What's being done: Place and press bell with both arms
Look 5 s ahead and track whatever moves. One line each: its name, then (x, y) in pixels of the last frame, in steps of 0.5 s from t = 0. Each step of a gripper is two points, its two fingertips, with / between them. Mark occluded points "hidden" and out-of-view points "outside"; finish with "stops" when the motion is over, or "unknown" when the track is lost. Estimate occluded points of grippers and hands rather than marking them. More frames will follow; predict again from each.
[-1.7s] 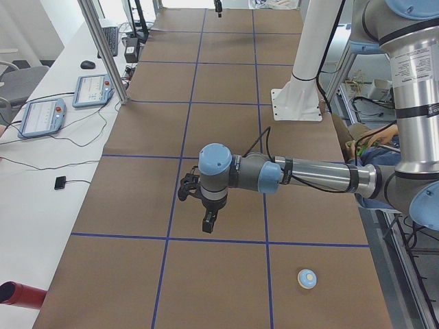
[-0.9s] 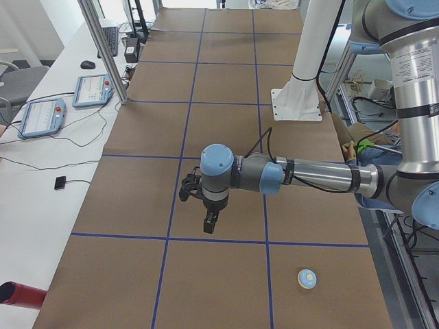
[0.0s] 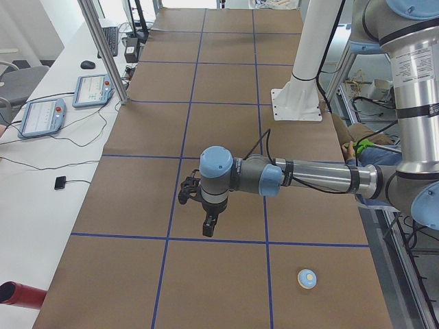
robot's left gripper: (210, 234)/(218, 212) (221, 247)/(226, 223) (247, 271)/(245, 246) (292, 288)/(285, 262) (311, 290)/(301, 264) (307, 293)/(295, 267) (300, 290)/(290, 265) (306, 293)/(298, 268) (308, 293)/(300, 268) stops
robot's right gripper: (223, 10)/(221, 5) (222, 10)/(220, 5) (222, 10)/(220, 5) (221, 10)/(219, 6) (221, 12)/(219, 8) (221, 15)/(218, 11) stops

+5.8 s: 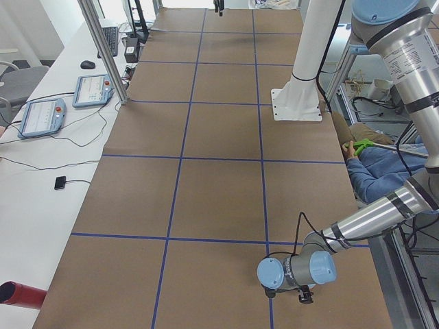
small blue bell: (307, 278) (307, 278) (307, 278) (307, 278) (307, 277) (307, 276) (295, 261) (276, 236) (257, 211) (232, 163) (215, 123)
robot's left gripper: (311, 294)/(303, 268) (309, 292)/(302, 267) (309, 292)/(302, 267) (309, 291)/(302, 267) (309, 290)/(303, 269) (309, 288)/(304, 270) (306, 274)/(301, 257) (290, 250)/(286, 234) (255, 217)/(252, 203) (221, 172)/(219, 160) (214, 127)/(213, 118)

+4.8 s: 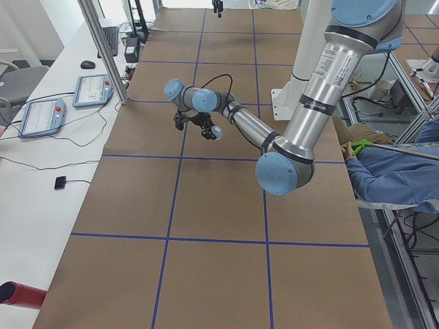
small blue bell: (215, 132) (215, 106) (217, 101) stops
robot's left gripper: (215, 141)/(214, 130) (215, 110)/(215, 102) (217, 106)/(217, 98) (218, 105)/(217, 98) (218, 105)/(217, 96) (212, 100)/(211, 89) (203, 100)/(203, 87) (194, 127)/(196, 112) (188, 154)/(193, 138) (188, 158)/(193, 141) (188, 158)/(193, 141)
robot's right gripper: (220, 19)/(216, 15) (219, 20)/(215, 15) (219, 20)/(214, 16) (219, 20)/(214, 16) (219, 21)/(214, 17) (216, 22)/(212, 17) (208, 33)/(205, 28) (206, 57)/(205, 51) (214, 81)/(215, 77) (215, 94)/(215, 94) (214, 96)/(214, 96)

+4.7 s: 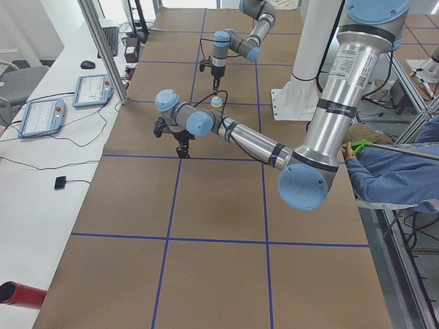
robot's left gripper: (188, 158)/(193, 141) (188, 158)/(193, 141) (188, 158)/(193, 142) (188, 158)/(193, 141) (184, 164)/(189, 147) (178, 194)/(187, 175) (187, 226)/(196, 204) (190, 243)/(197, 219) (190, 242)/(197, 218) (199, 235)/(206, 211) (202, 233)/(209, 209)
robot's right gripper: (215, 95)/(215, 95) (214, 96)/(214, 96) (215, 97)/(215, 97) (212, 87)/(212, 87) (209, 58)/(209, 58) (209, 28)/(209, 25) (215, 7)/(213, 2) (216, 4)/outside (214, 3)/outside (209, 0)/outside (208, 1)/outside

